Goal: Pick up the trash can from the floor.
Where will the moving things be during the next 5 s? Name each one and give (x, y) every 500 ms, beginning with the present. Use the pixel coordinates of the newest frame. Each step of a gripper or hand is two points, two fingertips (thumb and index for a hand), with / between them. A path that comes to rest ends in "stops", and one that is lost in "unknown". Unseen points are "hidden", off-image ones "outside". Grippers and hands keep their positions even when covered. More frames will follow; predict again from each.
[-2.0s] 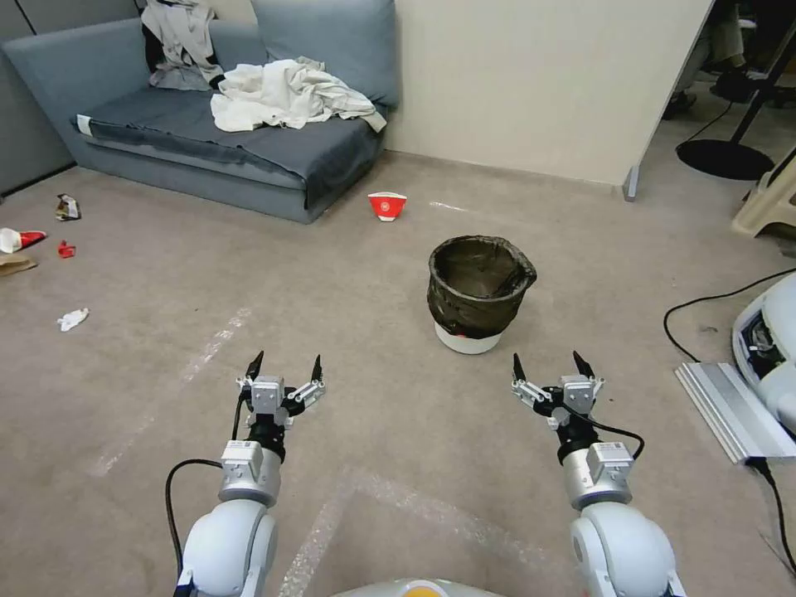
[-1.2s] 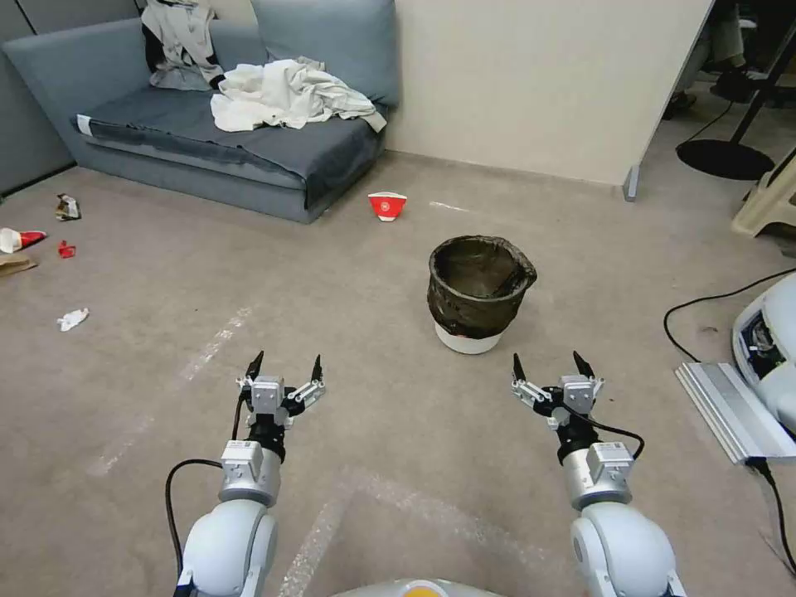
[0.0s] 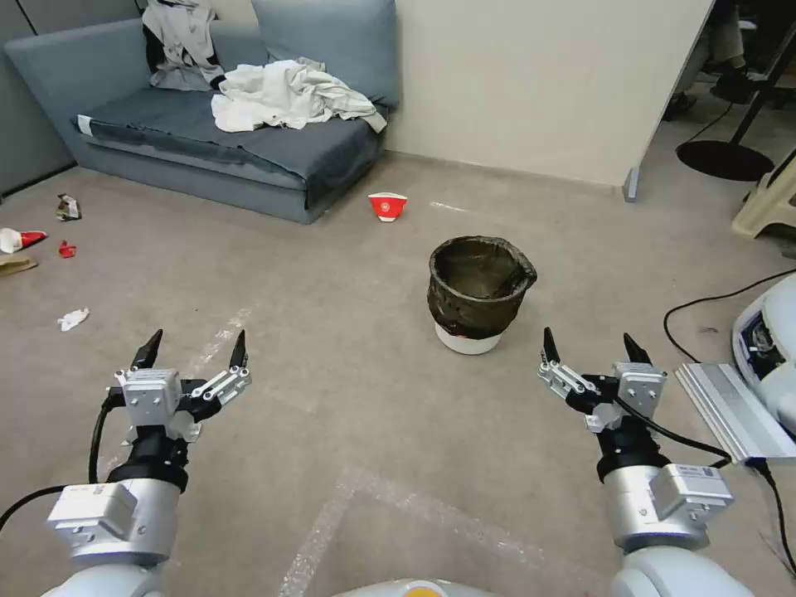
trash can with black liner: (476, 294) (476, 294) (476, 294) (474, 294) (452, 291) (412, 289) (379, 289) (367, 299) (365, 314) (362, 329) (360, 350)
human hand: outside outside outside outside outside outside (745, 46)/(740, 60) (750, 61)/(747, 74) (757, 86)/(758, 98) (765, 111)/(769, 122) outside

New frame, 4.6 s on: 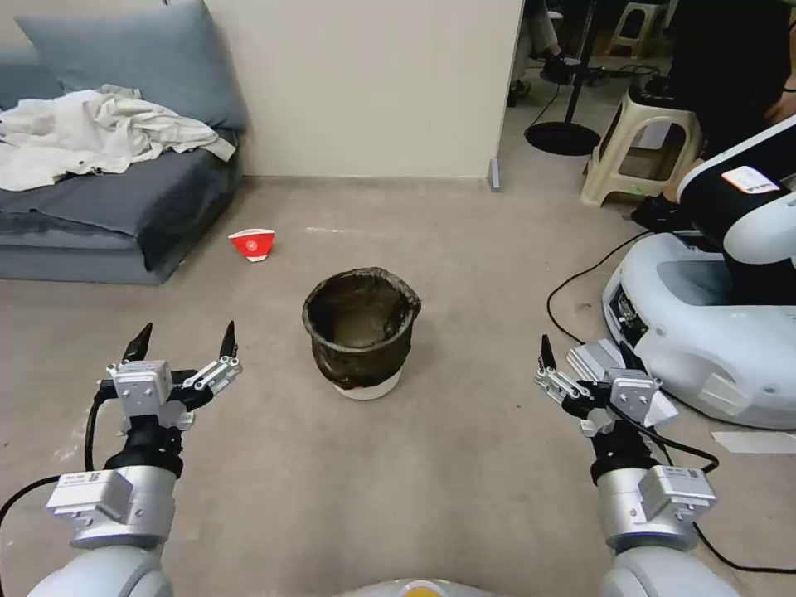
trash can with black liner: (362, 332) (359, 354) (357, 376) (357, 376) (357, 376) (357, 376) (357, 376) (358, 375) (365, 375) (372, 376) (381, 360)
human hand: (766, 116)/(771, 127) outside outside outside outside outside outside outside outside outside (709, 126)/(714, 139)
robot's left gripper: (151, 325)/(234, 322) (152, 326)/(234, 322) (153, 325)/(233, 322) (203, 320)/(269, 320) (262, 343)/(316, 343) (278, 352)/(329, 351) (279, 361)/(328, 361) (289, 366)/(327, 365) (307, 367)/(319, 367) (315, 367)/(318, 367) (323, 343)/(323, 343)
robot's right gripper: (623, 338)/(546, 331) (623, 338)/(546, 331) (617, 352)/(543, 346) (613, 357)/(542, 351) (592, 363)/(526, 360) (584, 368)/(520, 364) (579, 366)/(514, 364) stops

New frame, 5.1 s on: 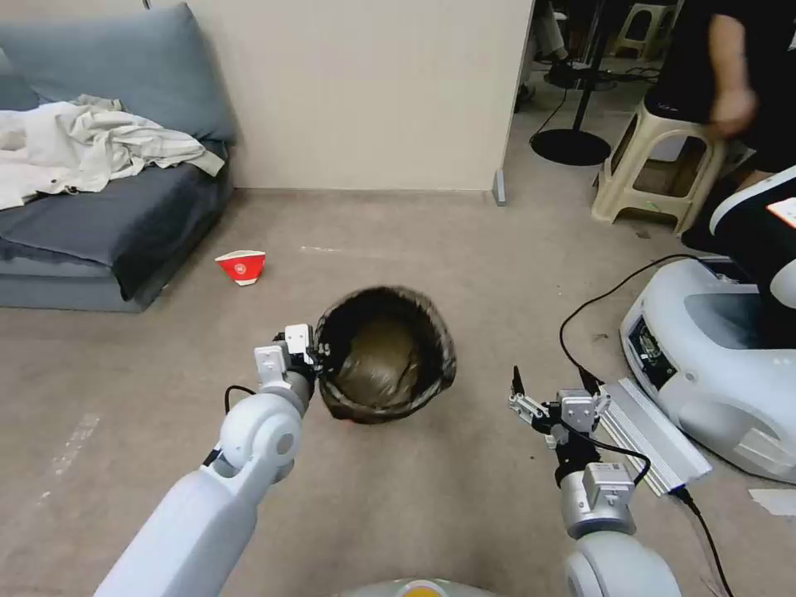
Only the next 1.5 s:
human hand: (709, 126)/(714, 139) (704, 98)/(708, 110) (700, 70)/(702, 82) (696, 47)/(698, 58)
robot's left gripper: (326, 338)/(327, 338) (330, 326)/(331, 326) (318, 333)/(319, 333) (308, 335)/(308, 335)

